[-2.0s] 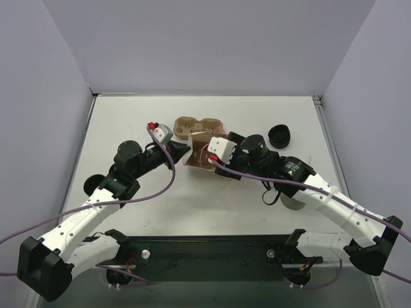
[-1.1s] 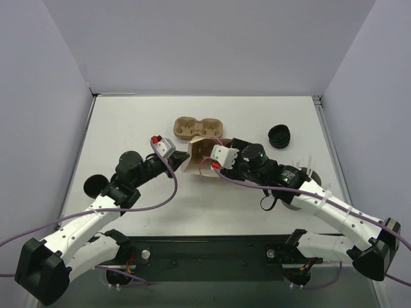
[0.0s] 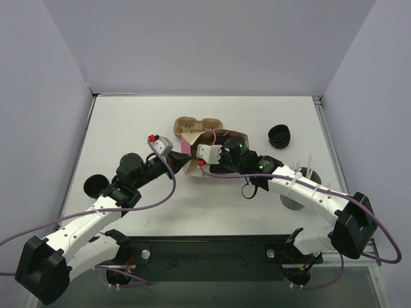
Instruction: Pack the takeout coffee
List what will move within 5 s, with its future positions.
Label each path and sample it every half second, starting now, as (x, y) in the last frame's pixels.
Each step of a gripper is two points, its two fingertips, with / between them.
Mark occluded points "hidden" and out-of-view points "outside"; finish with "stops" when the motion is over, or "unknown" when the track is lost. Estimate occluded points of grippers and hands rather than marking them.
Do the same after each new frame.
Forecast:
paper bag with pink handles: (213, 153) (209, 151) (209, 153) (208, 154) (208, 154) (208, 153) (207, 153) (206, 152) stops
right gripper: (198, 147)/(196, 163) (199, 145)/(199, 161) (198, 146)/(199, 162) (196, 147)/(198, 163) (195, 146)/(197, 163) (194, 146)/(196, 162) (193, 145)/(195, 161) (192, 144)/(194, 160) (191, 143)/(194, 159) stops

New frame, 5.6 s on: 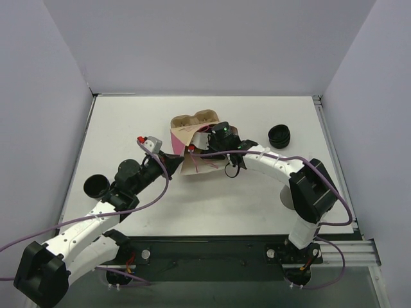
paper bag with pink handles: (203, 149) (203, 149) (204, 149) (206, 149) (209, 149) (211, 149) (211, 149) (211, 149) (211, 149) (210, 150) (209, 153)
right gripper: (189, 141)/(191, 157) (189, 141)/(191, 157) (191, 142)/(193, 158) (194, 143)/(195, 159) (200, 144)/(202, 160) (205, 146)/(206, 162) (207, 147)/(208, 163) (208, 147)/(209, 163) (209, 148)/(210, 164) (210, 150)/(212, 166) (210, 154)/(213, 170)

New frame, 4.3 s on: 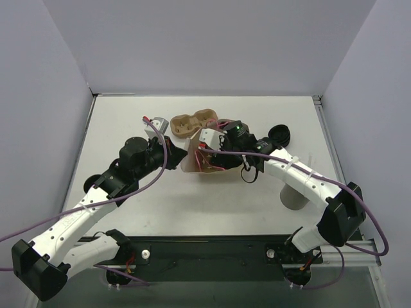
paper bag with pink handles: (211, 150) (210, 152) (209, 154) (206, 156) (204, 155) (203, 153) (203, 151) stops
left gripper: (187, 152)/(187, 154) (187, 151)/(186, 152) (186, 149)/(186, 151) (187, 145)/(186, 147) (185, 135)/(184, 137) (176, 125)/(174, 130) (169, 123)/(166, 130) (167, 125)/(168, 131) (160, 128)/(169, 143) (159, 131)/(170, 149) (159, 131)/(171, 150)
right gripper: (210, 148)/(211, 164) (210, 153)/(212, 168) (209, 157)/(213, 172) (208, 158)/(217, 173) (207, 155)/(219, 167) (206, 147)/(221, 161) (209, 137)/(229, 155) (234, 139)/(249, 138) (278, 162)/(291, 165) (298, 160)/(310, 164) (305, 158)/(311, 159)

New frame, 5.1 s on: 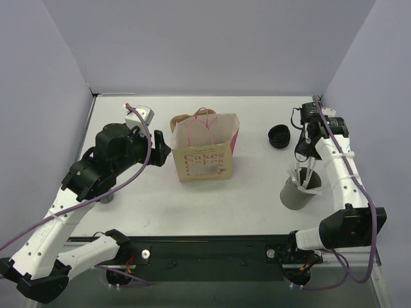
white wrapped straw: (308, 174) (308, 174) (312, 171) (314, 138) (250, 109) (219, 111) (205, 121) (195, 128) hidden hidden hidden
left gripper: (159, 132)/(171, 150) (161, 132)/(171, 150) (163, 130)/(172, 150) (162, 127)/(171, 147) (159, 123)/(168, 142) (155, 123)/(164, 142) (150, 125)/(159, 143) (147, 127)/(158, 143) (147, 127)/(165, 141) (153, 129)/(172, 141) (163, 131)/(179, 144)
right gripper: (306, 158)/(311, 158) (308, 157)/(311, 157) (317, 152)/(320, 153) (321, 125)/(324, 127) (262, 94)/(264, 97) (229, 96)/(231, 99) (210, 109)/(213, 111) (199, 123)/(205, 123) (203, 138)/(218, 136) (214, 149)/(232, 147) (229, 156)/(248, 158)

